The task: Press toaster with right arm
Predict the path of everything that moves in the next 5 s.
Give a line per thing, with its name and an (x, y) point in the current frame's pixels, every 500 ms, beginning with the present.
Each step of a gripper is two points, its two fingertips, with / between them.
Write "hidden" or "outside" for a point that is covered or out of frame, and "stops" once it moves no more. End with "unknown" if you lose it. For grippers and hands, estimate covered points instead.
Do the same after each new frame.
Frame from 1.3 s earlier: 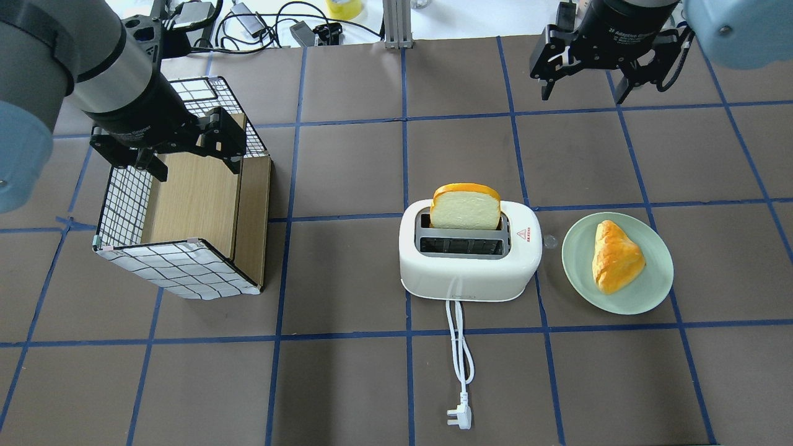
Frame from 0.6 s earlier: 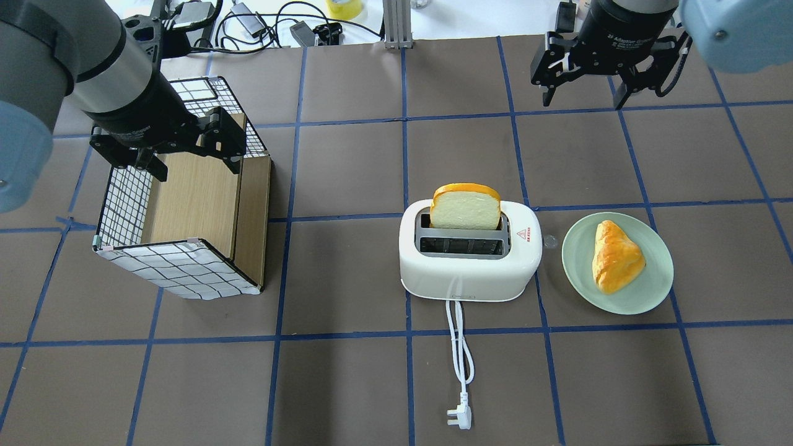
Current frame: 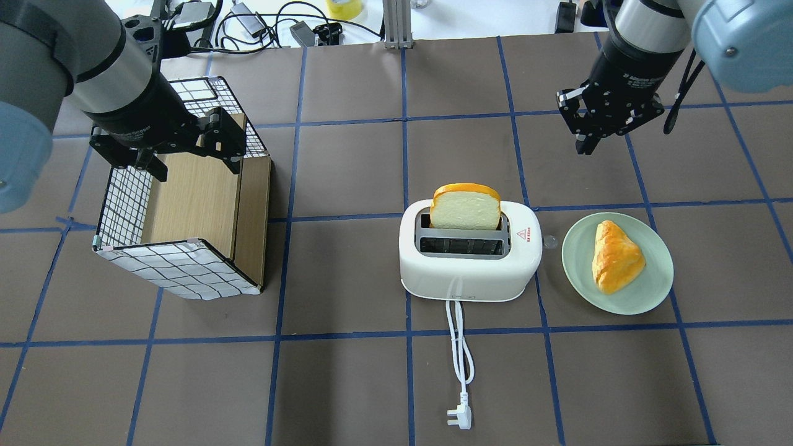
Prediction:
robot's right gripper: (576, 149)/(587, 149) (569, 203)/(570, 203) (558, 222)/(558, 222) (556, 233)/(556, 233) (552, 239)/(552, 239) (550, 239)/(550, 240) (546, 242)/(546, 242) (545, 244)/(545, 244) (544, 246)/(544, 246) (542, 244)/(542, 244) (550, 234)/(551, 234)

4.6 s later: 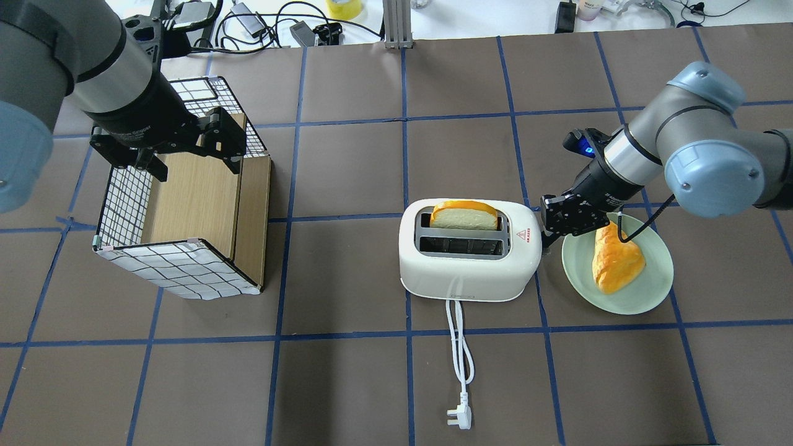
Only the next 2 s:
robot's right gripper: (542, 244)/(542, 244) (555, 226)/(556, 226) (579, 173)/(581, 173) (553, 113)/(596, 121) (511, 94)/(576, 101)

